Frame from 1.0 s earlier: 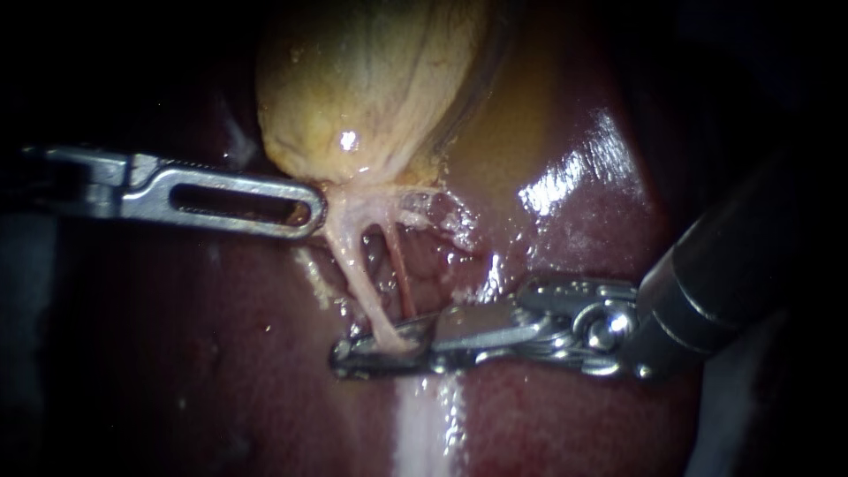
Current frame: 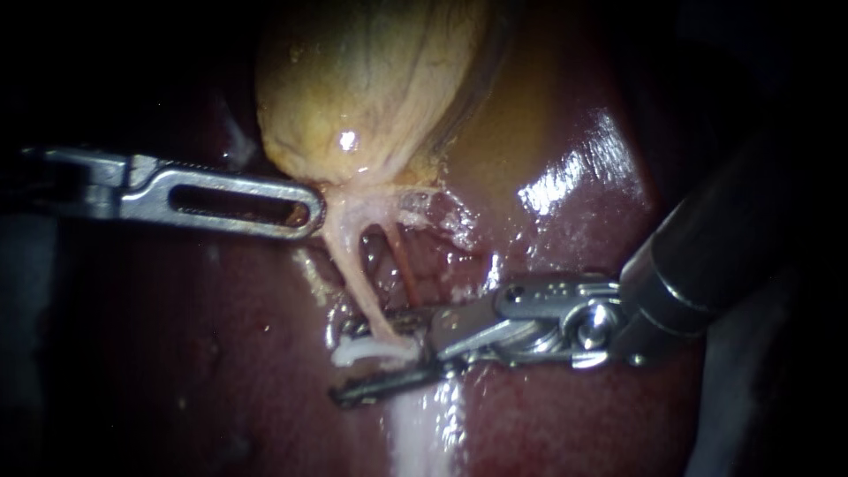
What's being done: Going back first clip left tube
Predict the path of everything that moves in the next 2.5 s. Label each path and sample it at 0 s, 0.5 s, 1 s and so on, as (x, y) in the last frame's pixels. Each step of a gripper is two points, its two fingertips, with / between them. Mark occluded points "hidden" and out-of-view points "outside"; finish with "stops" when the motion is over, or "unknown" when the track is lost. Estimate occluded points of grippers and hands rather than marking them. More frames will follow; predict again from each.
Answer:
white surgical clip: (375, 351) (380, 352) (381, 354) (381, 356) (387, 359) (391, 362)
pale pink duct: (363, 284) (363, 284) (363, 284) (371, 285) (390, 290) (405, 294)
left gripper: (323, 215)/(319, 205) (323, 215)/(319, 205) (322, 216)/(319, 207) (335, 224)/(332, 214) (368, 237)/(365, 227) (394, 248)/(391, 237)
right gripper: (343, 329)/(330, 399) (365, 319)/(354, 390) (421, 288)/(413, 369) (477, 254)/(473, 344) (495, 244)/(493, 334) (509, 236)/(509, 326)

